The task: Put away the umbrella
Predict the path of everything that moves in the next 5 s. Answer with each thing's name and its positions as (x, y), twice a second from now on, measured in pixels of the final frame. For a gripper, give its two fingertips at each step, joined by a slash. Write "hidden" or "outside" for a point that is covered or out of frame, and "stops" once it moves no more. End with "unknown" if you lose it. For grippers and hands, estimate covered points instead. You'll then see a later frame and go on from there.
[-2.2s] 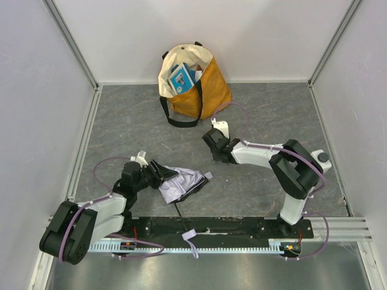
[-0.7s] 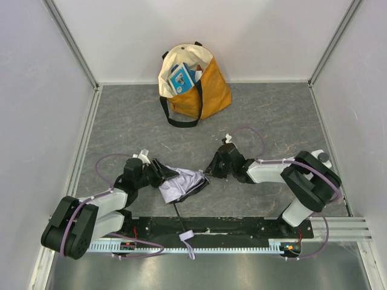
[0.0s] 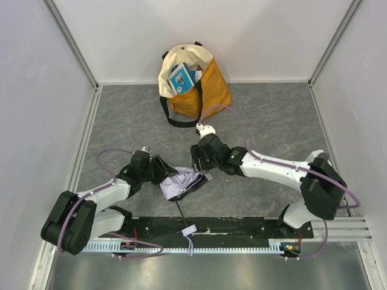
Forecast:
lavender folding umbrella: (183, 190) (184, 188) (184, 187) (186, 186) (185, 186) (189, 181) (192, 178) (193, 178) (195, 177) (196, 178) (198, 180)
robot's left gripper: (172, 177)/(177, 172) (170, 178)/(176, 171) (174, 173)/(179, 168) (176, 171)/(180, 167) (175, 173)/(179, 168) (174, 169)/(177, 162) (176, 171)/(179, 163) (176, 171)/(180, 163) (179, 170)/(183, 163) (180, 170)/(184, 163) (184, 175)/(189, 168)
robot's right gripper: (194, 164)/(207, 159) (188, 177)/(202, 168) (214, 174)/(224, 177) (211, 173)/(212, 174) (198, 160)/(199, 160) (185, 158)/(201, 148) (178, 188)/(188, 172) (178, 182)/(189, 169) (182, 182)/(190, 174) (182, 184)/(189, 178) (186, 189)/(198, 177)

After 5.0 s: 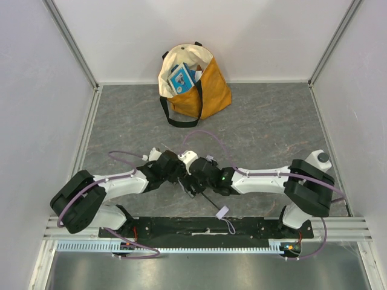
lavender folding umbrella: (198, 180) (200, 180) (201, 181) (202, 181) (198, 179) (192, 175) (191, 172) (192, 172) (193, 172) stops
robot's left gripper: (183, 174)/(188, 168) (186, 175)/(190, 168) (186, 176)/(191, 169) (187, 177)/(192, 170) (173, 175)/(181, 161) (168, 172)/(174, 163) (170, 180)/(178, 169) (175, 174)/(181, 162) (180, 170)/(183, 159) (178, 173)/(182, 161) (181, 170)/(183, 162)
robot's right gripper: (185, 189)/(196, 178) (187, 185)/(201, 172) (185, 185)/(195, 173) (188, 185)/(194, 178) (185, 185)/(190, 179) (178, 179)/(182, 176) (180, 177)/(183, 177) (181, 177)/(184, 178) (183, 174)/(185, 176) (183, 176)/(185, 179) (182, 177)/(185, 180)

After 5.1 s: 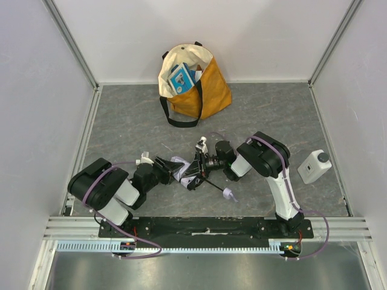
robot's left gripper: (181, 170)/(183, 163) (181, 167)/(182, 164) (181, 166)/(182, 164) (181, 168)/(182, 166) (180, 169)/(181, 167) (180, 170)/(181, 168) (178, 171)/(179, 169) (178, 170)/(179, 168) (168, 175)/(175, 161) (173, 169)/(180, 158) (176, 167)/(183, 156)
robot's right gripper: (182, 178)/(184, 181) (183, 179)/(186, 181) (185, 177)/(197, 173) (186, 176)/(199, 164) (179, 180)/(191, 166) (180, 176)/(190, 165) (178, 175)/(187, 166) (178, 174)/(186, 166) (176, 170)/(182, 165) (179, 168)/(182, 165) (182, 166)/(185, 165)

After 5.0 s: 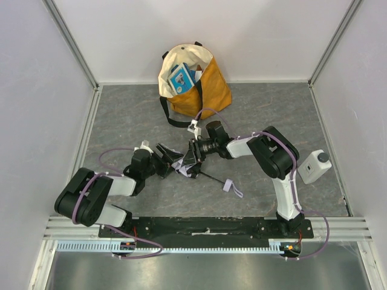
lavender folding umbrella: (191, 169) (193, 170) (193, 173) (191, 177) (191, 181) (191, 178) (190, 170) (191, 155) (194, 134) stops
robot's left gripper: (176, 167)/(183, 156) (180, 169)/(185, 155) (176, 174)/(182, 161) (179, 171)/(183, 160) (178, 171)/(180, 168) (180, 165)/(181, 162) (177, 154)/(178, 152) (176, 137)/(176, 136) (179, 115)/(178, 114) (183, 113)/(182, 112) (185, 114)/(183, 113)
robot's right gripper: (182, 167)/(185, 165) (184, 167)/(187, 167) (183, 170)/(187, 171) (181, 171)/(183, 172) (183, 175)/(187, 175) (186, 167)/(197, 165) (200, 139)/(213, 142) (213, 144)/(219, 155) (193, 144)/(192, 157) (188, 143)/(184, 154) (186, 147)/(184, 153)

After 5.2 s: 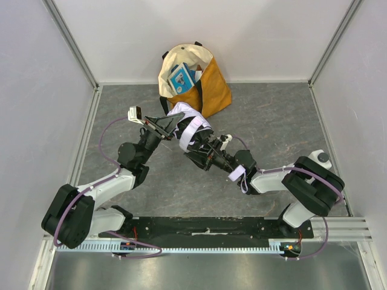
lavender folding umbrella: (197, 134) (199, 134) (201, 139) (197, 149) (194, 157) (195, 157) (198, 158) (194, 167) (189, 177) (183, 182) (180, 187)
robot's left gripper: (185, 114)/(183, 113) (187, 115)/(185, 114) (190, 123)/(188, 121) (179, 137)/(176, 136) (182, 142)/(181, 141) (181, 144)/(181, 142) (183, 146)/(185, 143) (182, 151)/(185, 148) (177, 162)/(181, 158) (171, 167)/(175, 163) (170, 170)/(174, 166)
robot's right gripper: (186, 148)/(184, 153) (185, 149)/(184, 151) (182, 145)/(182, 145) (203, 129)/(203, 129) (203, 132)/(203, 132) (206, 134)/(206, 134) (206, 138)/(206, 138) (193, 151)/(193, 151) (182, 166)/(182, 166) (176, 173)/(176, 173) (173, 179)/(173, 179)

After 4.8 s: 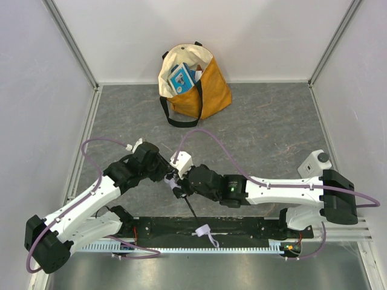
lavender folding umbrella: (180, 187) (182, 183) (186, 175) (184, 162) (185, 154) (188, 162) (198, 153) (197, 179) (194, 185) (191, 186) (198, 190)
robot's left gripper: (170, 171)/(174, 167) (172, 159)/(175, 155) (175, 159)/(178, 157) (176, 144)/(179, 145) (187, 124)/(191, 129) (189, 153)/(193, 158) (194, 145)/(198, 148) (201, 164)/(206, 165) (181, 155)/(194, 157) (152, 152)/(165, 162) (150, 161)/(162, 172)
robot's right gripper: (174, 179)/(174, 179) (163, 195)/(165, 193) (179, 171)/(189, 160) (214, 173)/(230, 165) (216, 166)/(233, 158) (218, 166)/(236, 159) (215, 170)/(233, 162) (213, 164)/(232, 154) (210, 181)/(225, 170) (186, 178)/(193, 162) (194, 183)/(199, 179)

